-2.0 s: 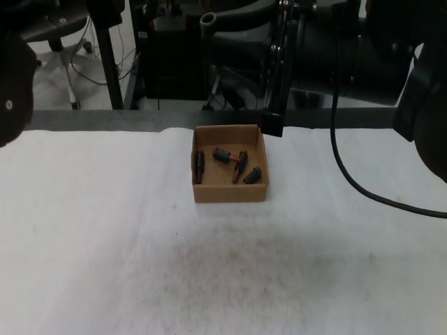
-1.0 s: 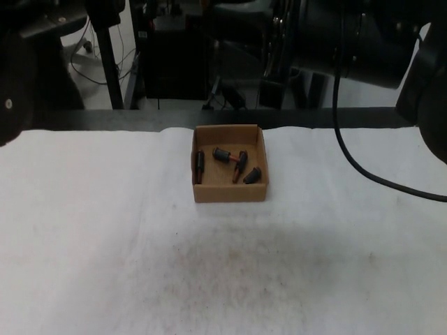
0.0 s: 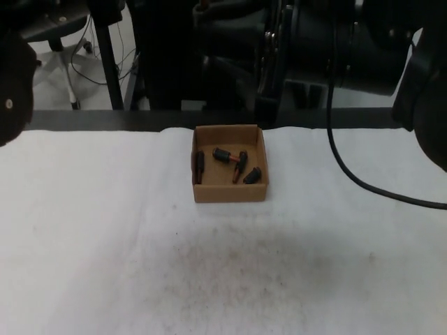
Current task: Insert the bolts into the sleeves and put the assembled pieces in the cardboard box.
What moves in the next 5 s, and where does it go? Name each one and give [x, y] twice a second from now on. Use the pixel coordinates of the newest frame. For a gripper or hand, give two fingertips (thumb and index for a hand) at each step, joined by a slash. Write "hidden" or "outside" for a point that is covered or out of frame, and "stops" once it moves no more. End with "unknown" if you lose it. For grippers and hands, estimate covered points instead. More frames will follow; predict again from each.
black sleeve: [202, 18] [196, 24] [198, 24] [200, 17] [203, 13] [204, 5] [205, 3] [205, 7] [207, 14] [227, 34] [252, 78]
copper-coloured bolt: [203, 1] [204, 1] [204, 1] [203, 1] [204, 3] [205, 4] [205, 6] [207, 15] [209, 27] [228, 44] [252, 83]
right gripper: [199, 32]/[205, 14] [193, 38]/[199, 20] [195, 38]/[201, 20] [198, 32]/[203, 13] [202, 29]/[207, 10] [201, 13]/[207, 2] [200, 10]/[207, 0] [201, 11]/[207, 0] [202, 15]/[208, 1] [221, 35]/[227, 22] [247, 80]/[254, 73]
human hand: outside outside outside outside outside outside [131, 27]/[124, 30] [115, 19]/[118, 26] [115, 11]/[117, 19] [135, 6]/[133, 10] outside

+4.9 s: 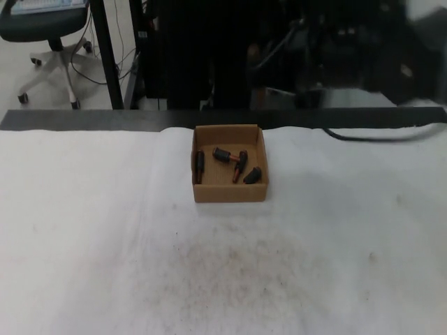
black sleeve: [257, 73] [230, 100] [228, 122] [226, 145] [215, 169] [210, 179] stops
copper-coloured bolt: [258, 77] [231, 106] [229, 128] [228, 150] [218, 173] [214, 182] stops
left gripper: outside outside outside outside outside outside outside [46, 260]/[52, 261] [57, 299]/[61, 300] [63, 323]/[66, 323] [63, 323]/[66, 323]
right gripper: [252, 75]/[258, 67] [224, 100]/[235, 96] [220, 115]/[236, 113] [215, 130]/[236, 129] [222, 86]/[244, 84] [273, 123]/[291, 119] [355, 214]/[365, 209] [421, 285]/[424, 280] [422, 281]/[426, 276] [421, 281]/[425, 276] [410, 298]/[414, 293]

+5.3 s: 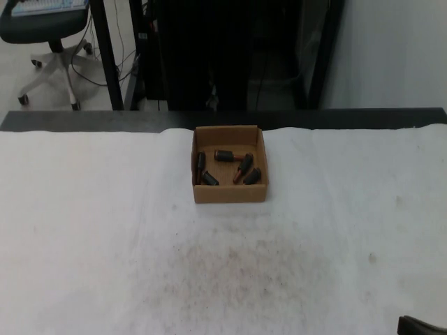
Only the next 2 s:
right gripper: [400, 320]/[404, 316] [404, 308]/[409, 304] [409, 296]/[414, 291] [411, 290]/[416, 285] [418, 304]/[423, 299]

